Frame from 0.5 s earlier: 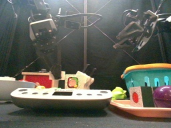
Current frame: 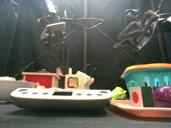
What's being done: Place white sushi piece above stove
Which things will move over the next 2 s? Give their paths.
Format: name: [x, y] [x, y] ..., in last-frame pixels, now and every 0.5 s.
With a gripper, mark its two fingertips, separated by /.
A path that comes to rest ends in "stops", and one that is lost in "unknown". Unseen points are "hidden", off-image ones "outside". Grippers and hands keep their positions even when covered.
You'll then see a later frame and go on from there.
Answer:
left gripper: [64, 75]/[67, 74] [69, 81]/[74, 79] [71, 84]/[77, 82] [68, 85]/[77, 83] [66, 85]/[77, 83]
right gripper: [118, 38]/[114, 47] [118, 39]/[114, 48] [118, 40]/[115, 49] stops

